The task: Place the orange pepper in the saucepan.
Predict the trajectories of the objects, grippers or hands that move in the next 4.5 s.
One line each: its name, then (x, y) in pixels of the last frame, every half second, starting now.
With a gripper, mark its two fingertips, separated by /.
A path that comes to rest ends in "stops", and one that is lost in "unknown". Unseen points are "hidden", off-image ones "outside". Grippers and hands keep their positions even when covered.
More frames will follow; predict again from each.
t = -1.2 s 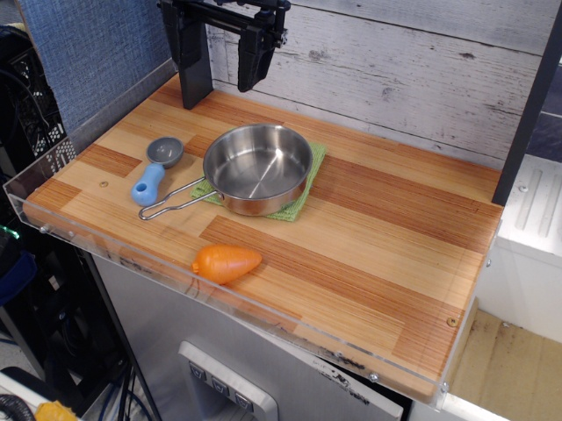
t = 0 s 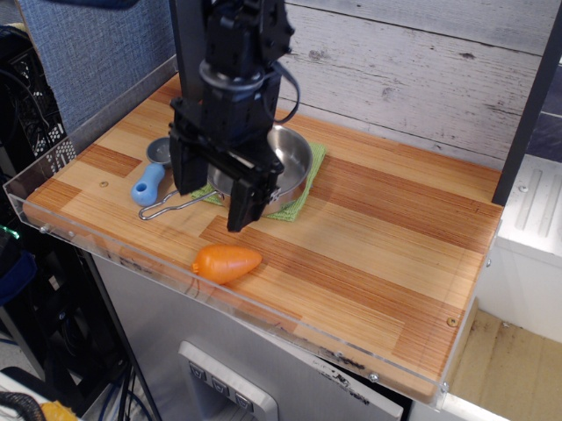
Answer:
orange carrot-shaped toy pepper: (226, 264) (226, 264) (226, 264) (222, 263) (211, 229) (221, 163) (243, 134) (252, 151) (266, 175) (279, 180)
black robot gripper: (187, 193)/(234, 230) (184, 223)/(231, 259) (189, 247)/(233, 283) (195, 261)/(235, 290) (189, 237)/(228, 260) (199, 173)/(239, 195) (221, 145)/(260, 164) (227, 152)/(268, 172) (213, 124)/(267, 146) (198, 87)/(258, 105)

